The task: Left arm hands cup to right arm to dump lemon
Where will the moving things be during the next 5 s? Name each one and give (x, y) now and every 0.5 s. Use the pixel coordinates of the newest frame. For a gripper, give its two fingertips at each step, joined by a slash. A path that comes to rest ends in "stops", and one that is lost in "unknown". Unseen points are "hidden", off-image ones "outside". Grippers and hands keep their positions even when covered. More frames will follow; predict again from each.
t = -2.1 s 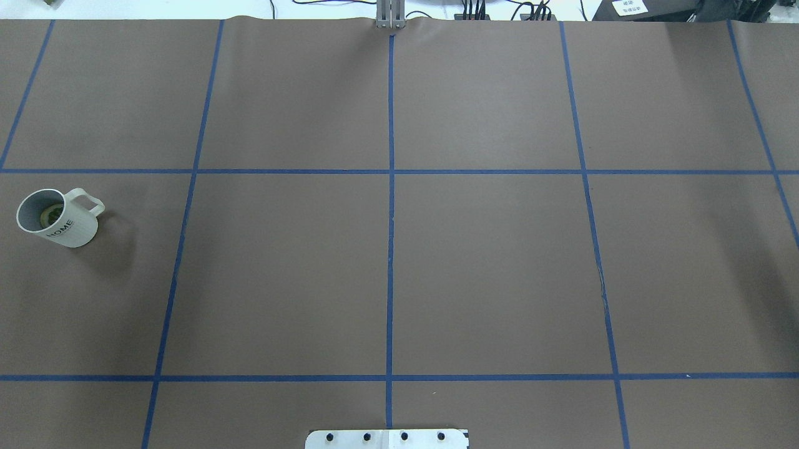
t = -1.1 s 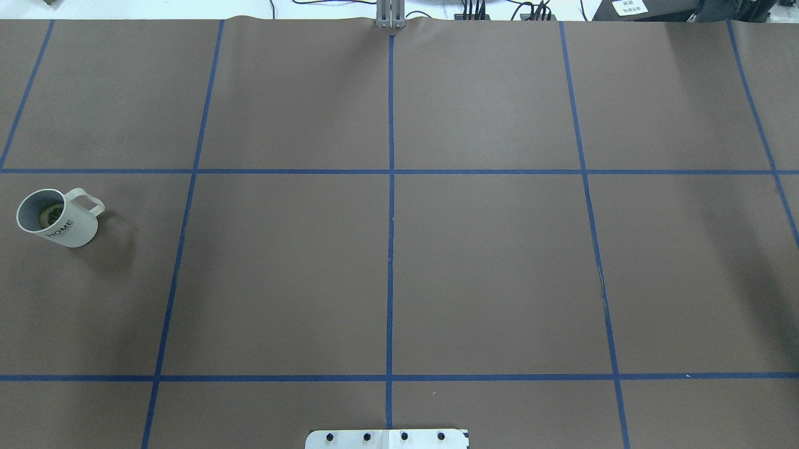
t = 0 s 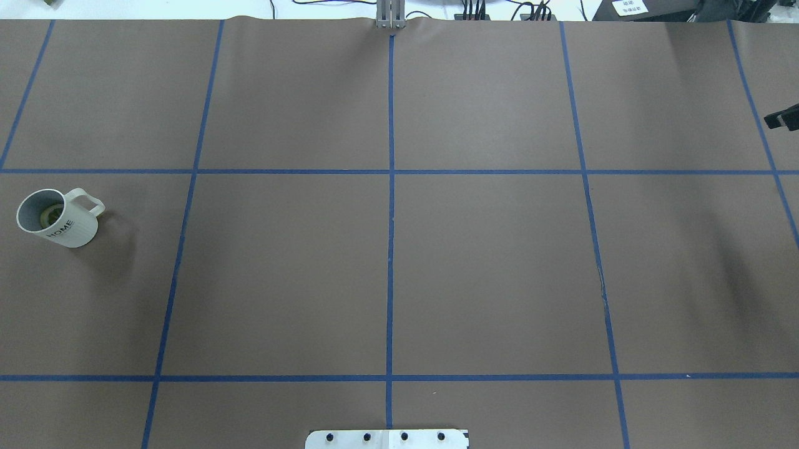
white mug: (60, 217) (60, 217) (60, 217) (60, 217) (61, 218) (67, 212) (91, 182) (115, 152) (178, 75) (240, 42) (299, 51)
yellow-green lemon: (51, 216) (51, 216) (51, 216) (51, 216) (53, 216) (59, 211) (80, 181) (101, 152) hidden hidden hidden
robot's left gripper: outside outside outside/(22, 186) outside/(39, 205) (22, 205)/(39, 208) (31, 206)/(32, 206) (42, 192)/(44, 192) (84, 136)/(85, 136) (143, 68)/(144, 67) (213, 37)/(214, 36) (289, 49)/(290, 47)
robot's right gripper: (770, 124)/outside (695, 132)/(732, 108) (680, 133)/(719, 108) (680, 133)/(718, 108) (680, 133)/(718, 108) (680, 133)/(718, 108) (663, 115)/(699, 86) (626, 87)/(664, 57) (538, 74)/(582, 41) (456, 91)/(504, 56) (416, 105)/(465, 71)

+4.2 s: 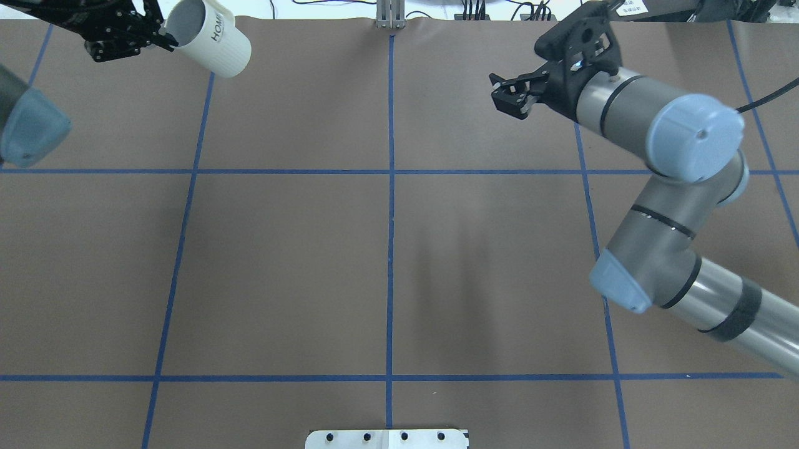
white mug: (210, 37) (268, 46) (327, 55) (386, 64) (403, 70) (415, 76) (422, 80) (425, 83) stops
robot's left gripper: (169, 47)/(170, 46) (253, 40)/(253, 38) (315, 58)/(316, 57) (356, 77)/(356, 76) (372, 89)/(373, 87) (381, 98)/(382, 96) (390, 104)/(391, 103) (397, 102)/(398, 101) stops
robot's right gripper: (494, 79)/(540, 44) (433, 101)/(482, 65) (407, 106)/(456, 72) (405, 109)/(453, 74) (406, 112)/(452, 75) stops

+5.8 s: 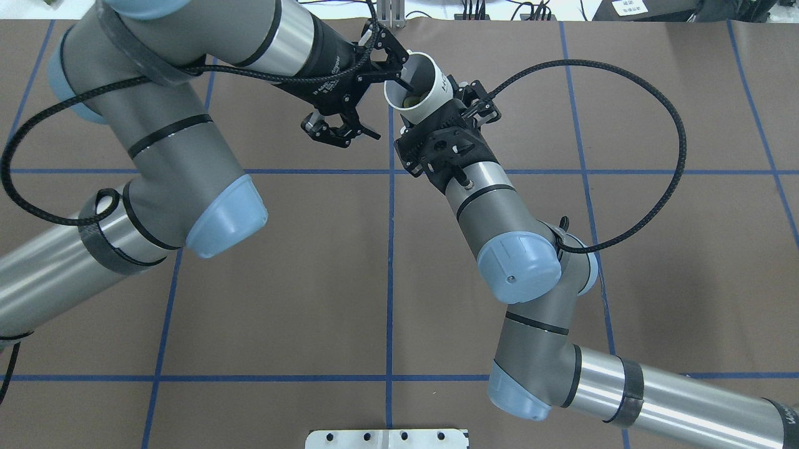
white mug: (419, 87) (431, 71) (466, 37) (543, 33) (634, 42) (726, 77) (789, 111) hidden hidden hidden hidden
robot's left gripper: (383, 128)/(407, 94) (301, 102)/(346, 52) (194, 101)/(246, 77) (70, 88)/(124, 93) outside/(42, 92) outside/(26, 95) outside/(19, 96) outside/(21, 93) outside/(22, 90) outside/(24, 89) outside/(27, 85)
robot's right gripper: (407, 113)/(449, 81) (412, 98)/(460, 71) (438, 64)/(490, 45) (510, 58)/(562, 40) (599, 66)/(651, 54) (713, 99)/(762, 92) outside outside outside outside outside

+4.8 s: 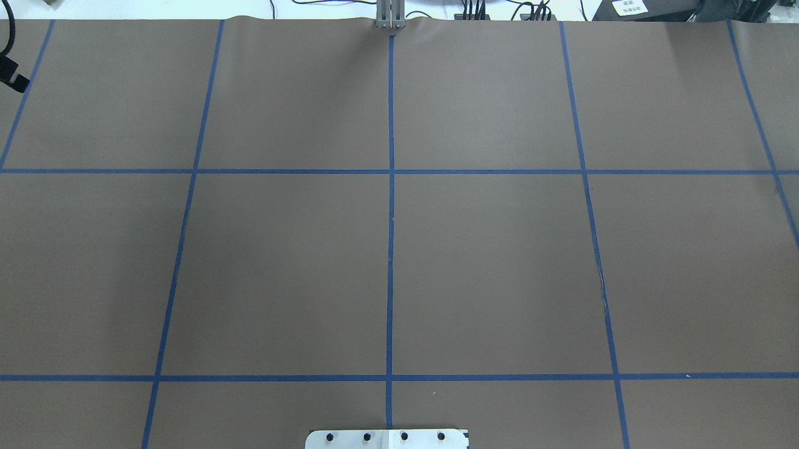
robot's left gripper: outside/(26, 87) outside/(28, 82) outside/(26, 80) outside/(27, 79) outside/(27, 79) outside/(28, 79) outside/(27, 80) outside/(26, 83) outside/(27, 84) outside/(37, 77) (43, 62)/(97, 67)
robot's right gripper: outside outside outside outside outside outside outside outside outside outside (713, 86)/(750, 67)

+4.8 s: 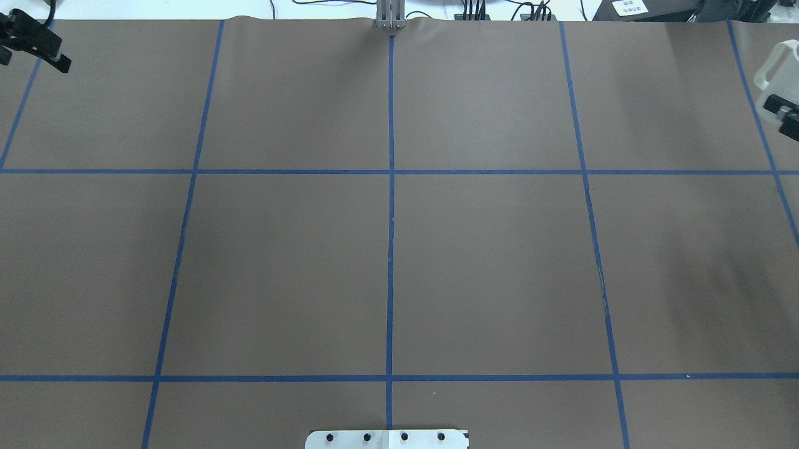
white mug: (788, 81) (673, 69) (563, 77) (475, 82) (435, 86) (421, 91) (411, 94) (408, 91) (408, 92) (406, 97) (404, 98)
robot's left gripper: (8, 60)/(62, 68) (113, 76)/(166, 73) (203, 91)/(256, 81) (273, 91)/(323, 73) (302, 97)/(352, 78) (332, 102)/(381, 77) (349, 106)/(396, 76) (356, 113)/(403, 84) (372, 114)/(402, 95) (376, 113)/(399, 99) (376, 114)/(399, 101)
robot's right gripper: (770, 100)/outside (615, 84)/(652, 64) (489, 104)/(528, 85) (436, 101)/(477, 80) (425, 111)/(462, 84) (415, 120)/(448, 90) (403, 116)/(440, 88) (398, 113)/(437, 87) (398, 115)/(437, 89) (395, 121)/(434, 95) (394, 121)/(433, 94)

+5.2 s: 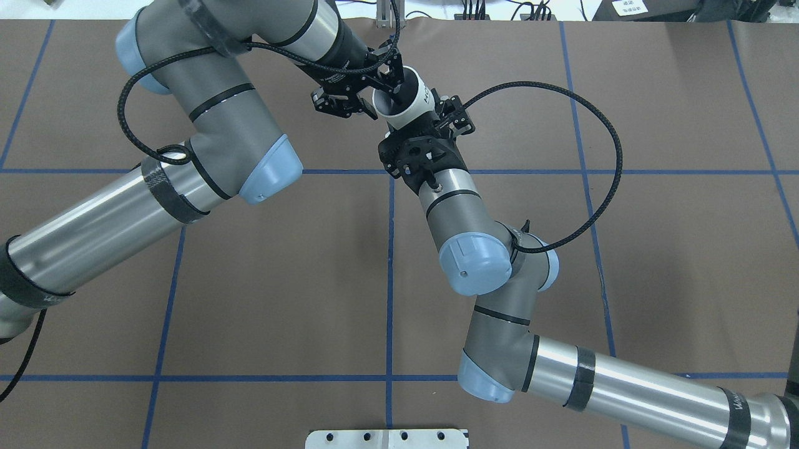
white mug: (404, 97) (405, 97) (406, 96) (407, 96) (409, 97) (411, 102) (409, 101) (402, 96) (372, 97) (333, 99) (275, 106)
robot's left gripper: (376, 114)/(398, 101) (376, 114)/(398, 101) (379, 113)/(395, 103) (382, 111)/(384, 110) (382, 111)/(384, 110) (382, 111)/(383, 110) (380, 108)/(381, 107) (374, 105)/(375, 104) (360, 100)/(361, 99) (310, 102)/(312, 101) (221, 109)/(223, 109)
robot's right gripper: (393, 120)/(433, 94) (394, 119)/(434, 93) (395, 119)/(434, 93) (395, 120)/(435, 93) (398, 125)/(442, 96) (408, 143)/(454, 113) (404, 160)/(454, 129) (430, 138)/(481, 111) (494, 94)/(542, 69) (596, 59)/(646, 41) (715, 31)/(770, 15)

